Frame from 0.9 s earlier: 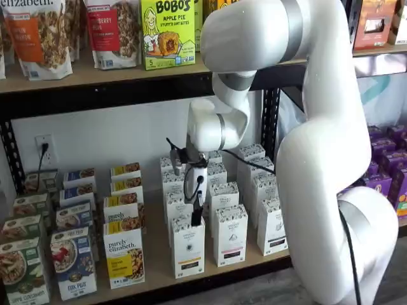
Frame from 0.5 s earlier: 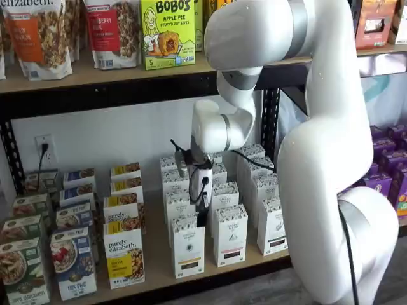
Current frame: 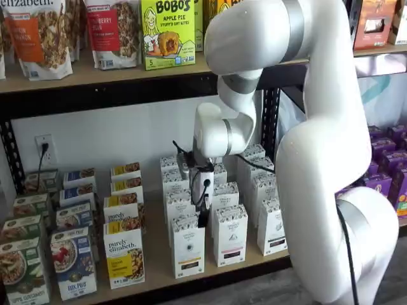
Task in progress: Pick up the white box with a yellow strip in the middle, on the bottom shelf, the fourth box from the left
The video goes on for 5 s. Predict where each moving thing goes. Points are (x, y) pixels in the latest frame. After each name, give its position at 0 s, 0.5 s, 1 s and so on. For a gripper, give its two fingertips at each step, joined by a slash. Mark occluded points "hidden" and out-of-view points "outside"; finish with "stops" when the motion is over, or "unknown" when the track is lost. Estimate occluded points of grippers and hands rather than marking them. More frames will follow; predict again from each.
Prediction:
gripper: (202, 224)/(196, 203) (203, 223)/(196, 204) (200, 224)/(194, 205) (198, 224)/(192, 206) (197, 227)/(191, 209) (197, 229)/(191, 211) (198, 232)/(192, 214) (199, 234)/(193, 217) (197, 234)/(192, 220) stops

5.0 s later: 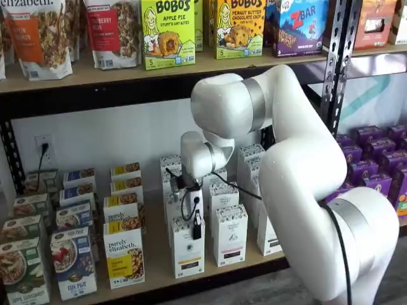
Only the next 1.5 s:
white box with yellow strip: (188, 247) (189, 246) (191, 252) (194, 258)
gripper: (196, 234)/(192, 221) (197, 233)/(193, 222) (198, 238)/(195, 227) (201, 241)/(197, 230)

